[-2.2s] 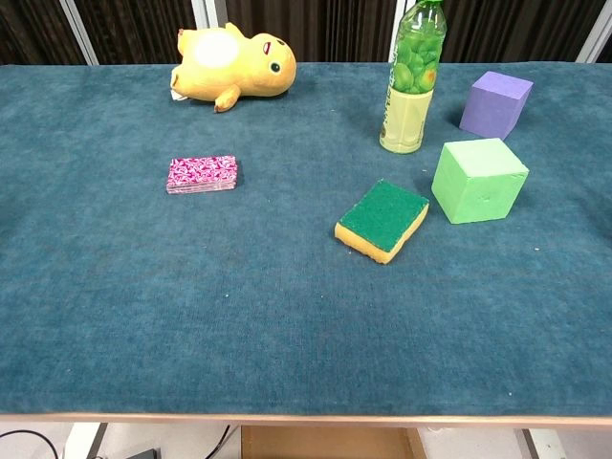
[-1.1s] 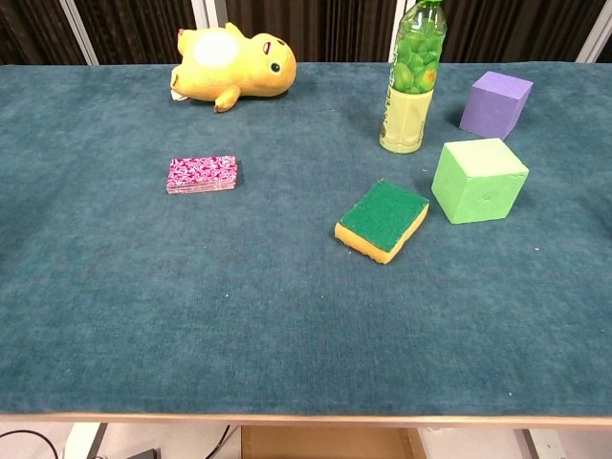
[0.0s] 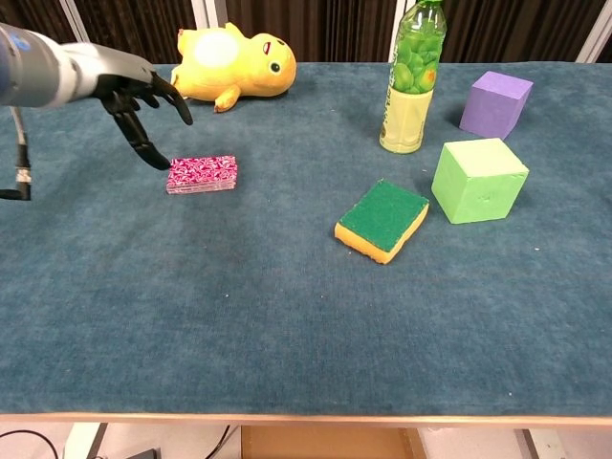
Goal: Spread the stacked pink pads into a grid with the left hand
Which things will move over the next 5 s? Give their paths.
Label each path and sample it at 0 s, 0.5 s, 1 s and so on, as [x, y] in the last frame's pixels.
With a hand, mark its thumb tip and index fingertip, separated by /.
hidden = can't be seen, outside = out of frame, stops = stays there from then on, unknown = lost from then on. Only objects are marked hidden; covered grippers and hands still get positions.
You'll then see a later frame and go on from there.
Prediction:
pink patterned pad: [202, 171] [202, 171] [202, 171] [202, 171] [202, 171] [201, 172] [200, 170] [202, 165] [205, 160] [218, 164] [259, 166]
black five-fingered robot hand: [165, 166]/[189, 122] [180, 180]/[197, 143] [191, 188]/[207, 154] [196, 188]/[210, 158] [196, 188]/[209, 158] [195, 189]/[208, 159] [194, 187]/[207, 156] [195, 181]/[209, 150] [198, 174]/[211, 144] [212, 181]/[226, 148] [252, 184]/[266, 150]

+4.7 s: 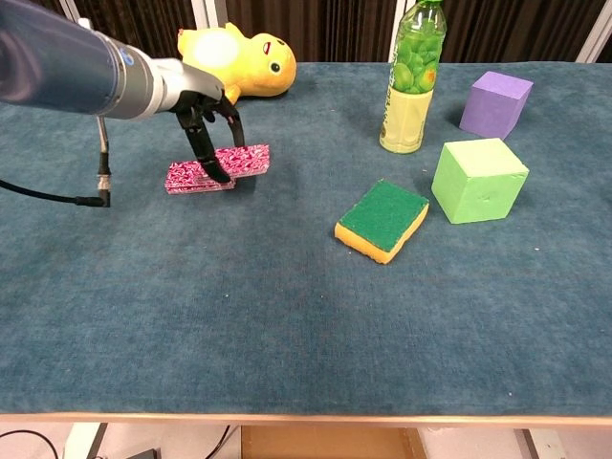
pink patterned pad: [233, 164] [276, 168] [288, 183] [290, 196] stops
black five-fingered robot hand: [226, 181]/[240, 147] [269, 185]/[283, 151] [280, 201]/[295, 167] [282, 215]/[299, 180] [280, 220]/[297, 183] [280, 221]/[296, 184] [278, 216]/[296, 177] [273, 198]/[296, 157] [229, 179]/[250, 140] [192, 183]/[210, 146] [196, 192]/[213, 158]

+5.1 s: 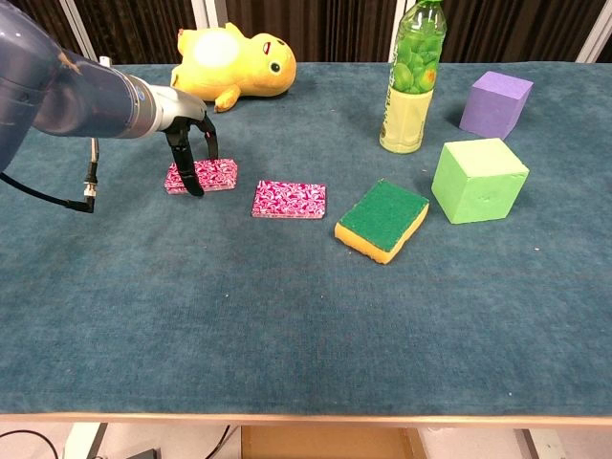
pink patterned pad: [201, 175] [201, 175] [201, 175] [201, 175] [200, 172] [203, 164] [212, 151] [238, 138] [271, 140] [290, 151] [292, 157]
black five-fingered robot hand: [198, 194]/[214, 160] [198, 192]/[212, 160] [197, 191]/[210, 160] [198, 193]/[210, 161] [198, 189]/[211, 156] [201, 179]/[215, 148] [209, 165]/[223, 134] [236, 153]/[250, 123] [271, 155]/[283, 126] [289, 166]/[300, 137] [291, 172]/[302, 142]

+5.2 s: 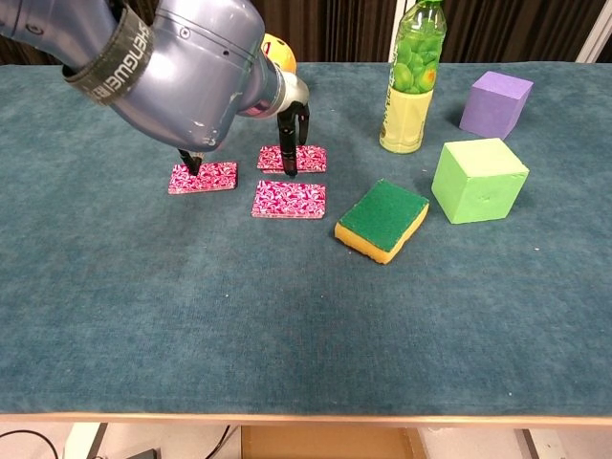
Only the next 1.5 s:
black five-fingered robot hand: [291, 174]/[301, 143] [295, 158]/[309, 122] [239, 69]/[274, 17] outside

